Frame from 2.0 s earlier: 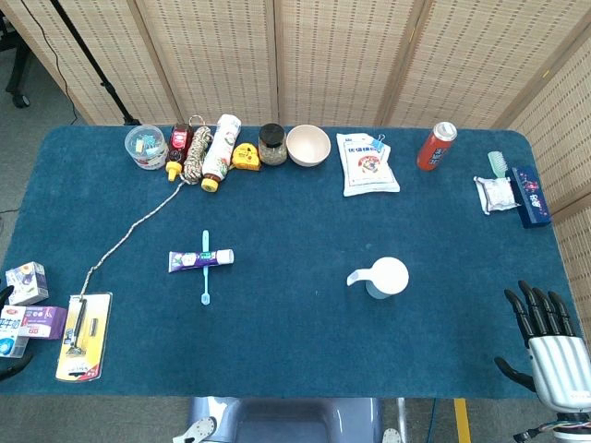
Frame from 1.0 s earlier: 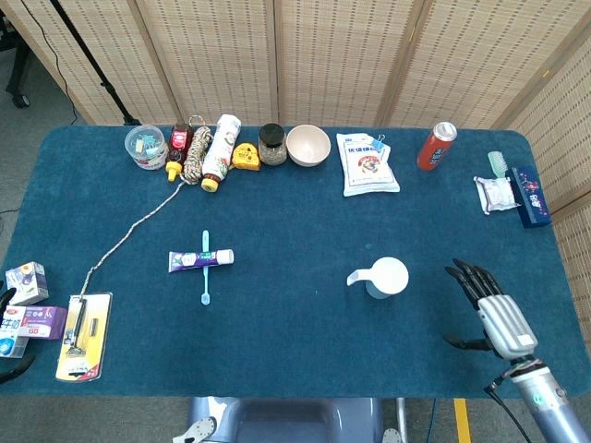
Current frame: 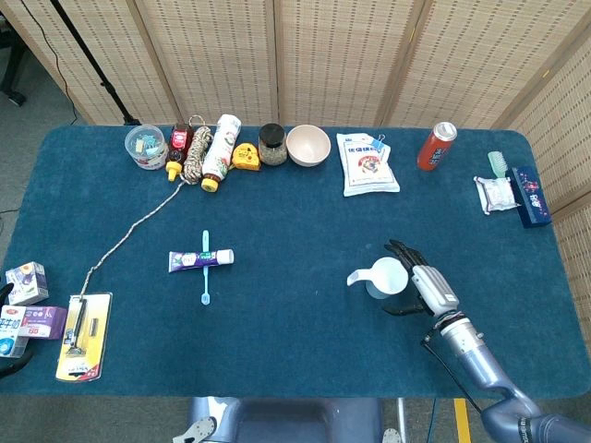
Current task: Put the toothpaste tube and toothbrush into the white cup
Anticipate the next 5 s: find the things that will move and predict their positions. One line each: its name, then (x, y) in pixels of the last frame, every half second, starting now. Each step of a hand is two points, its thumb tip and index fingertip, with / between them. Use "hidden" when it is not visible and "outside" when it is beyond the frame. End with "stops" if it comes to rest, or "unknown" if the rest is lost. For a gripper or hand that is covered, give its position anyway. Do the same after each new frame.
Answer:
white cup with handle: (384, 278) (383, 281) (362, 275) (295, 276) (284, 277) (292, 277) (290, 270) (295, 276) stops
left robot hand: (31, 351)/(13, 284) (33, 349)/(15, 282) (35, 350)/(17, 283) (32, 349)/(15, 282) (29, 348)/(9, 281) (31, 349)/(13, 281) (31, 349)/(13, 281) (34, 350)/(16, 282) (54, 330)/(41, 262) (113, 300)/(116, 232) (182, 281)/(195, 220)
right robot hand: (383, 308)/(385, 246) (376, 302)/(375, 258) (355, 296)/(352, 256) (294, 298)/(283, 259) (285, 298)/(273, 259) (293, 298)/(280, 260) (299, 292)/(284, 245) (319, 293)/(303, 241) (403, 304)/(393, 241) (468, 343)/(473, 277) (476, 346)/(485, 279)

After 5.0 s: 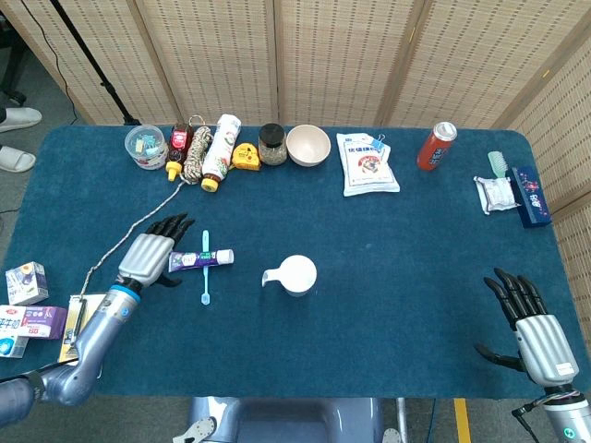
purple toothpaste tube: (200, 259) (200, 259) (201, 258) (199, 260) (197, 259) (194, 254) (192, 251) (190, 249) (209, 248) (248, 251) (277, 258)
left robot hand: (182, 281)/(195, 220) (209, 269)/(223, 230) (208, 273)/(221, 236) (212, 274)/(223, 242) (209, 274)/(219, 243) (203, 268)/(212, 240) (198, 266)/(207, 236) (194, 265)/(203, 234) (212, 257)/(219, 234) (248, 261)/(255, 240) (276, 267)/(283, 246)

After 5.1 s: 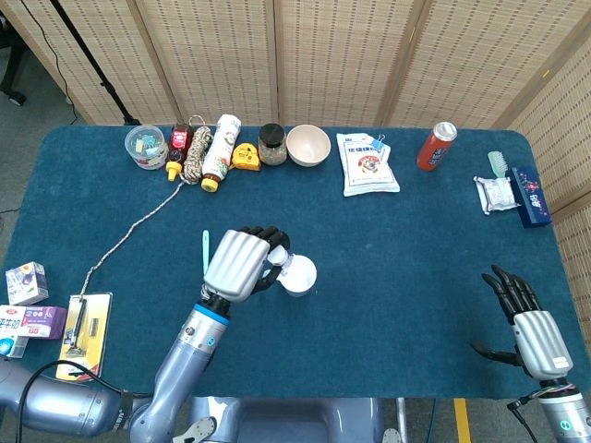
purple toothpaste tube: (281, 259) (288, 264) (291, 268) stops
left robot hand: (280, 268)/(287, 246) (288, 271)/(296, 252) (290, 274)/(299, 255) (291, 277)/(300, 257) (286, 278)/(302, 242) (263, 267)/(283, 226) (190, 265)/(206, 239) (189, 273)/(206, 255) (203, 267)/(216, 258) (208, 266)/(220, 259) (211, 267)/(223, 261)

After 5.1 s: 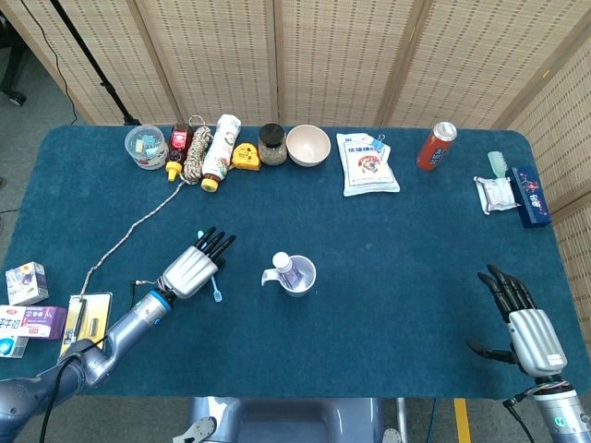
light blue toothbrush: (210, 266) (205, 264) (206, 259) (204, 253) (202, 251) (228, 281) (258, 288) (284, 288) (294, 285) stops
left robot hand: (211, 268)/(223, 262) (208, 265)/(220, 259) (207, 259)/(218, 253) (204, 255)/(211, 248) (203, 256)/(207, 248) (230, 285)/(234, 278) (261, 293)/(265, 285) (288, 293)/(293, 285) (300, 291)/(306, 282) (296, 288)/(301, 280) (296, 289)/(301, 281)

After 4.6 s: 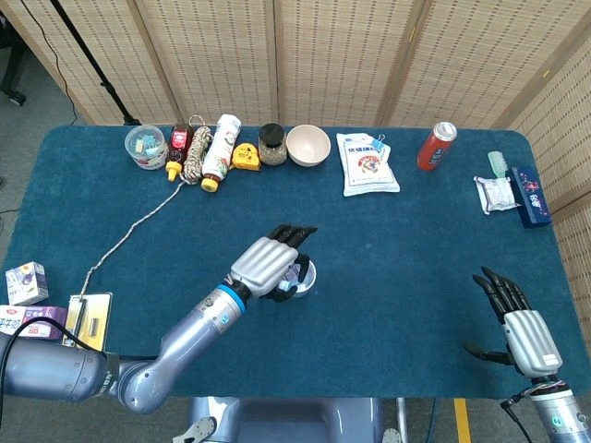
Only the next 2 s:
light blue toothbrush: (293, 284) (293, 285) (306, 279) (307, 268) (305, 263)
left robot hand: (295, 288)/(300, 281) (296, 290)/(301, 281) (296, 288)/(309, 268) (284, 279)/(307, 237) (198, 271)/(216, 215)

